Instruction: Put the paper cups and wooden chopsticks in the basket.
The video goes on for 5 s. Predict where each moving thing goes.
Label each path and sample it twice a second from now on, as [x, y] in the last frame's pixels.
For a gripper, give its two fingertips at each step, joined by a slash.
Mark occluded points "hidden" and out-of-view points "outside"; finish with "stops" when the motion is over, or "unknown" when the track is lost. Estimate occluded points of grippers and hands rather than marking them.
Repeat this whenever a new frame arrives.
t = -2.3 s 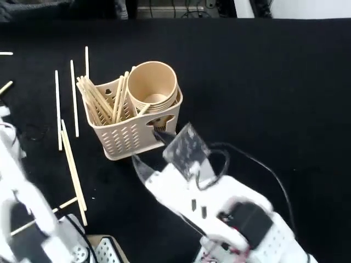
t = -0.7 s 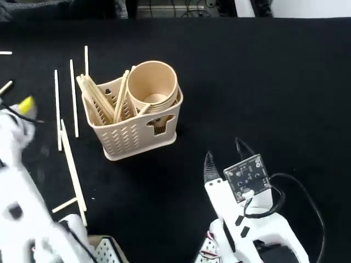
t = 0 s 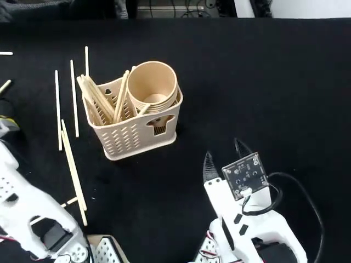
wooden chopstick: hidden hidden hidden hidden hidden [19, 149] hidden hidden hidden [49, 59] [78, 83]
wooden chopstick: [2, 89] [2, 88] [3, 90] [3, 93] [5, 99] [6, 106] [6, 108] [6, 108] [5, 108] hidden hidden
left gripper: [0, 125]/[19, 129] [0, 115]/[5, 116] [0, 121]/[4, 122] [0, 127]/[2, 129] [5, 132]/[20, 133] [11, 136]/[38, 137] [9, 135]/[30, 135] [4, 132]/[16, 132] [0, 129]/[2, 129] [31, 74]/[38, 72] [50, 65]/[68, 61]
right gripper: [208, 151]/[235, 138] [208, 151]/[235, 138] [208, 151]/[235, 138] [208, 151]/[235, 138] [202, 154]/[229, 139] [197, 156]/[222, 140] [202, 155]/[221, 142] [209, 152]/[221, 145] [216, 150]/[222, 147] [209, 152]/[215, 150] [206, 151]/[211, 150]

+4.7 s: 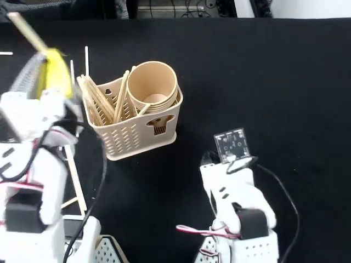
wooden chopstick: [49, 59] [97, 98] [127, 122] stops
left gripper: [43, 52]/[52, 49] [54, 73]/[79, 69] [37, 118]/[64, 112] [2, 201]/[9, 187] [9, 235]/[20, 214] [14, 234]/[22, 216] [14, 231]/[24, 211] [14, 232]/[23, 211] [13, 232]/[20, 214] [11, 230]/[16, 214] [10, 232]/[14, 221]

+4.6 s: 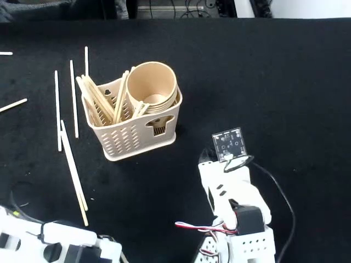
wooden chopstick: hidden hidden [39, 234] hidden hidden hidden [65, 71] [74, 78] [77, 85] [97, 105] [102, 108]
left gripper: [11, 230]/[15, 214] [10, 233]/[13, 222] [8, 236]/[11, 231] outside outside [7, 103]/[9, 101] [41, 71]/[46, 69] [66, 65]/[73, 64] [72, 75]/[79, 73] [79, 94]/[94, 92] [59, 95]/[92, 91]

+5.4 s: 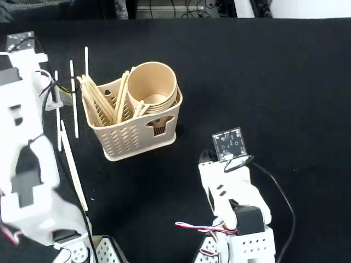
wooden chopstick: [75, 99] [66, 99] hidden hidden [49, 53] [85, 77] [98, 106] stops
wooden chopstick: [58, 111] [58, 111] hidden hidden [52, 114] [52, 114] [52, 114] [52, 114] [52, 114] [49, 113] [44, 112]
left gripper: [43, 105]/[72, 104] [54, 111]/[73, 113] [59, 100]/[70, 101] [51, 83]/[57, 83] [53, 69]/[61, 68] [82, 82]/[99, 79] [49, 98]/[78, 88] [20, 97]/[48, 91] [36, 96]/[56, 94] [41, 92]/[54, 91] [36, 87]/[46, 85]

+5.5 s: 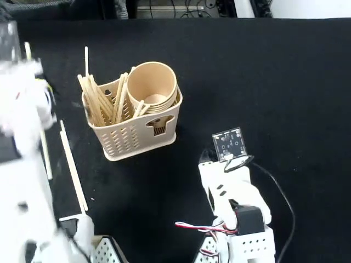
beige perforated basket: [134, 119] [134, 119] [135, 121] [136, 130] [138, 144] [139, 158] [140, 163] [140, 163] [140, 163] [140, 163] [147, 154]
stack of paper cups: [153, 93] [153, 93] [153, 95] [149, 120] [142, 160] [135, 200] [132, 216] [132, 216] [132, 216] [132, 216] [141, 207]
bundle of wooden chopsticks: [108, 106] [108, 106] [109, 108] [109, 124] [108, 150] [107, 176] [106, 186] [106, 186] [106, 186] [106, 186] [111, 179]
wooden chopstick: [100, 107] [100, 107] [102, 109] [102, 124] [102, 149] [102, 174] [101, 184] [101, 184] [101, 184] [101, 184] [107, 176]
wooden chopstick: [128, 123] [128, 123] [129, 124] [126, 138] [122, 159] [117, 180] [116, 189] [116, 189] [116, 189] [116, 189] [121, 181]
wooden chopstick: [102, 108] [102, 108] [104, 110] [104, 125] [104, 150] [103, 175] [103, 185] [103, 185] [103, 185] [103, 185] [108, 178]
wooden chopstick: [98, 107] [98, 107] [99, 109] [100, 125] [100, 150] [99, 174] [99, 184] [99, 184] [99, 184] [99, 184] [104, 177]
wooden chopstick: [38, 111] [53, 93] [68, 81] [73, 76] [72, 75] [71, 74] [49, 90] [19, 111] hidden hidden hidden
left gripper: [31, 81]/[38, 80] [42, 83]/[52, 82] [58, 73]/[67, 72] [65, 68]/[73, 67] [65, 66]/[73, 66] [65, 65]/[72, 64] [42, 83]/[49, 82] [11, 112]/[16, 110] [5, 130]/[8, 128] [0, 148]/[0, 146] [0, 145]/[0, 143]
right gripper: [205, 149]/[211, 148] [205, 149]/[211, 148] [205, 149]/[211, 148] [204, 150]/[210, 149] [203, 152]/[209, 150] [202, 153]/[208, 151] [190, 151]/[196, 148] [169, 151]/[174, 145] [141, 173]/[145, 157] [112, 195]/[115, 169] [116, 183]/[119, 164]

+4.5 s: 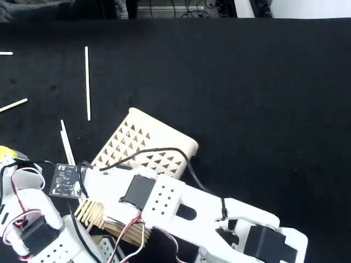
beige perforated basket: [140, 163] [147, 154] [162, 146] [178, 138] [192, 131] [195, 126] [195, 125] [195, 125] [195, 125] [195, 125] [196, 122]
stack of paper cups: [132, 216] [141, 207] [158, 198] [177, 188] [192, 180] [191, 174] [190, 173] [190, 173] [190, 173] [190, 173] [195, 169]
bundle of wooden chopsticks: [106, 186] [111, 179] [126, 172] [143, 166] [157, 160] [160, 152] [160, 151] [160, 151] [160, 151] [160, 151] [163, 150]
wooden chopstick: [101, 184] [107, 176] [121, 170] [139, 165] [153, 159] [155, 151] [156, 150] stops
wooden chopstick: [116, 189] [121, 181] [136, 174] [154, 168] [168, 161] [170, 155] [170, 154] [170, 154] [170, 154] [170, 154] [173, 153]
wooden chopstick: [103, 185] [108, 178] [122, 172] [140, 167] [154, 161] [156, 153] [157, 152] [157, 152] [157, 152] [157, 152] [160, 151]
wooden chopstick: [99, 184] [104, 177] [119, 172] [136, 168] [151, 162] [152, 154] [152, 153] [152, 153] [152, 153] [152, 153] [155, 153]
left gripper: [0, 148]/[0, 146] [0, 145]/[0, 143] [0, 144]/[0, 143] [0, 144]/[0, 143] [0, 144]/[1, 142] [0, 144]/[6, 141] [0, 144]/[7, 141] [0, 144]/[7, 141] [0, 144]/[7, 141] [0, 144]/[7, 141] [4, 142]/[10, 139]
right gripper: [112, 195]/[115, 169] [116, 183]/[119, 164] [130, 174]/[135, 154] [147, 165]/[154, 142] [161, 156]/[168, 133] [157, 144]/[160, 137] [158, 145]/[162, 133] [193, 165]/[202, 142] [199, 165]/[217, 140] [194, 164]/[213, 137] [198, 163]/[209, 135]

